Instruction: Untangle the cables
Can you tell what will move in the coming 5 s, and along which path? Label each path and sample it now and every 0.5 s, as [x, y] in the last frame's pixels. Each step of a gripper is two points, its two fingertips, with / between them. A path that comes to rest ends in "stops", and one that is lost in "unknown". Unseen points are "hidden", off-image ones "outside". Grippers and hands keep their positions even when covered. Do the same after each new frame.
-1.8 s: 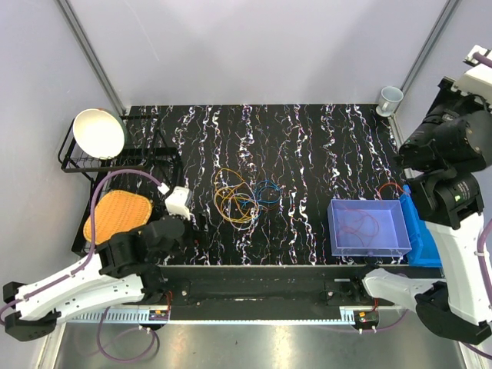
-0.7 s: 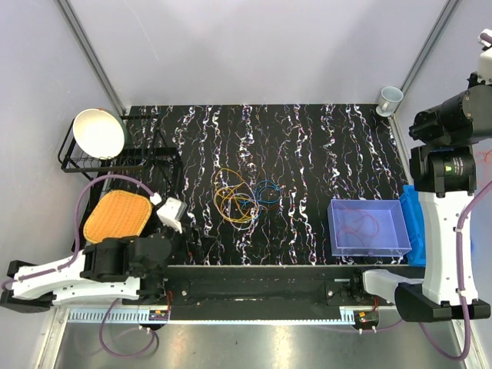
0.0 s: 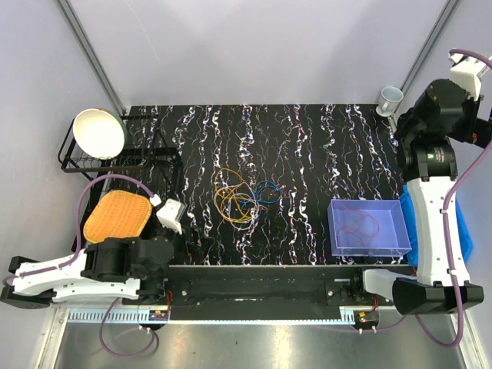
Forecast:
red cable: hidden hidden [427, 254] [434, 248] [437, 244] [440, 247] [440, 249] [440, 250] [442, 256] [446, 260] [447, 258]
left gripper: [201, 258]/[214, 240] [218, 254]/[221, 234] [229, 234]/[233, 219] [238, 220]/[243, 206] [240, 205]/[248, 196] [239, 203]/[248, 195] [243, 207]/[251, 196] [248, 212]/[255, 196] [251, 216]/[258, 198] [254, 216]/[260, 200] [255, 216]/[261, 200]
right gripper: [487, 143]/[490, 126] [390, 122]/[466, 109] [354, 146]/[369, 151] [312, 167]/[324, 173] [289, 184]/[300, 189] [327, 189]/[338, 195] [378, 204]/[392, 205] [429, 219]/[448, 215] [458, 232]/[478, 226] [461, 237]/[477, 232] [463, 231]/[471, 227]

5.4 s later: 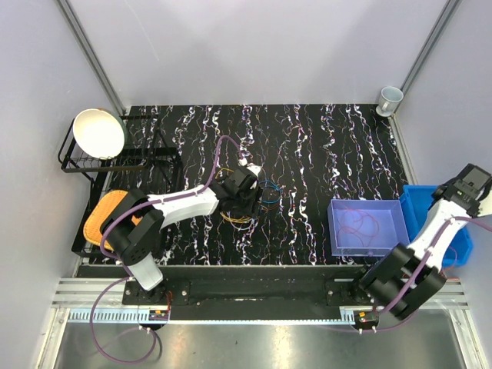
red cable: [446, 258] [448, 236] [449, 203] [438, 206] [438, 206] [440, 208] [433, 217] [429, 221] [429, 221] hidden hidden
left gripper: [256, 216]/[261, 200] [256, 216]/[261, 200] [255, 216]/[261, 200] [254, 216]/[260, 200] [254, 216]/[260, 200] [254, 216]/[260, 200] [253, 216]/[259, 201] [252, 216]/[257, 205] [254, 214]/[257, 209] [263, 193]/[266, 190] [270, 179]/[273, 177]
right gripper: [470, 218]/[475, 217] outside outside outside outside outside outside [457, 154]/[464, 166] [416, 144]/[426, 161] [349, 147]/[360, 158] [335, 156]/[345, 165]

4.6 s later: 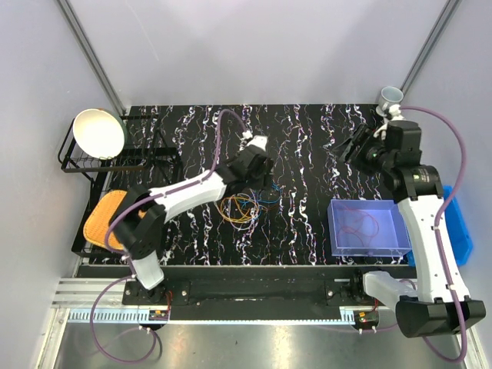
dark brown cable: [262, 201] [263, 199] [264, 197] [264, 197] [264, 195] [270, 177] [287, 148] [296, 135] [300, 132] [302, 133] [307, 134]
yellow-orange cable: [234, 198] [234, 198] [234, 198] [234, 198] [234, 198] [236, 197] [246, 194] [252, 194] stops
white cable: [240, 208] [240, 208] [240, 208] [240, 208] [240, 208] [242, 205] [251, 199] [257, 197] stops
left gripper: [267, 186]/[269, 184] [271, 177]/[274, 175] [276, 169]/[278, 166] [278, 165]/[281, 163] [280, 162]/[282, 159] [281, 159]/[283, 156] [291, 143]/[292, 141] [299, 137]/[299, 134] [305, 137]/[305, 134] [309, 142]/[307, 137] [308, 153]/[302, 144]
right gripper: [335, 151]/[345, 161] [336, 157]/[346, 167] [336, 164]/[346, 172] [335, 165]/[345, 174] [333, 164]/[344, 173] [325, 156]/[336, 166] [315, 139]/[324, 146] [308, 131]/[314, 137] [302, 129]/[306, 134] [299, 129]/[302, 132] [302, 127]/[303, 130]

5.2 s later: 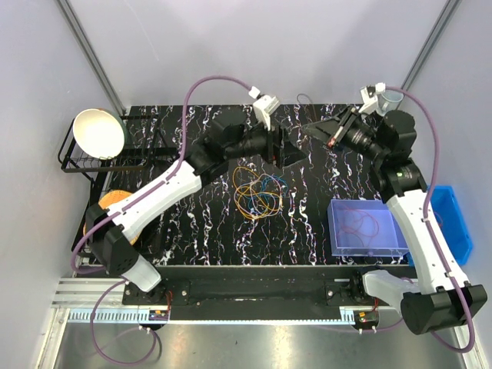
dark brown cable: [309, 134] [326, 98] [357, 83] [423, 82] [461, 100] hidden hidden hidden hidden hidden hidden
left gripper: [307, 158]/[299, 148] [275, 194]/[271, 177] [238, 207]/[236, 185] [206, 218]/[204, 197] [206, 219]/[205, 197] [207, 221]/[207, 199] [208, 224]/[209, 201] stops
right gripper: [304, 127]/[305, 129] [320, 96]/[321, 98] [352, 81]/[353, 83] [413, 79]/[414, 82] [453, 85]/[454, 87] [455, 127]/[457, 129] [458, 169]/[461, 170] [452, 189]/[455, 190] [445, 204]/[448, 205] [440, 214]/[444, 214] [420, 187]/[460, 212]

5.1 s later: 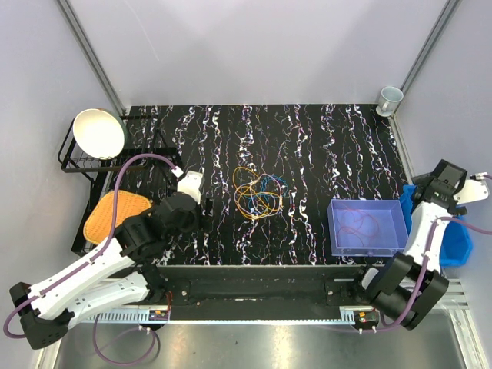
white cable: [260, 197] [260, 197] [260, 197] [260, 197] [260, 197] [254, 176] [244, 192] [245, 218] stops
blue cable: [265, 192] [265, 192] [265, 192] [265, 192] [265, 192] [264, 194] [259, 199] stops
left gripper: [209, 224]/[211, 201] [224, 222]/[227, 201] [244, 217]/[249, 200] [252, 203]/[260, 192] [260, 193]/[263, 188] [246, 141]/[247, 138] [227, 163]/[228, 157] [230, 210]/[230, 187] [239, 202]/[241, 183] [240, 195]/[248, 183] [241, 195]/[249, 183]
right gripper: [414, 179]/[465, 211] [365, 164]/[398, 187] [309, 156]/[318, 168] [293, 178]/[305, 190] [293, 179]/[304, 191] [294, 178]/[305, 190] [289, 177]/[300, 190] [281, 183]/[294, 195] [276, 186]/[287, 195] stops

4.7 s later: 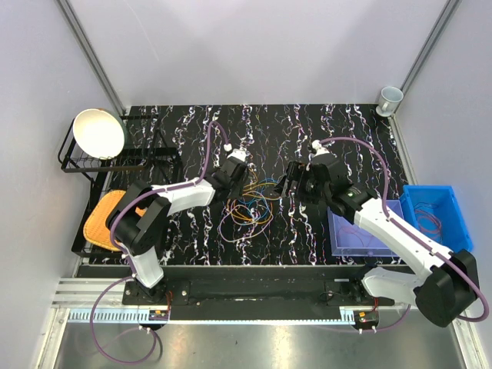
yellow-orange cable: [253, 197] [253, 197] [253, 197] [253, 197] [253, 195] [256, 165] [247, 152] [238, 162] stops
white cable: [245, 218] [245, 218] [245, 218] [245, 218] [245, 215] [246, 207] [244, 201] stops
left gripper: [241, 195]/[249, 183] [241, 195]/[249, 183] [242, 193]/[249, 183] [244, 188]/[249, 183] [247, 177]/[250, 173] [243, 122]/[245, 119] [229, 110]/[229, 106] [222, 129]/[222, 126] [226, 126]/[226, 123] [229, 123]/[229, 120] [230, 124]/[230, 121]
right gripper: [274, 188]/[284, 196] [272, 189]/[283, 197] [271, 189]/[282, 197] [271, 189]/[282, 197] [271, 187]/[282, 195] [274, 173]/[285, 183] [279, 165]/[291, 179] [266, 189]/[274, 208] [242, 202]/[246, 223] [228, 196]/[232, 217] [226, 192]/[229, 211]

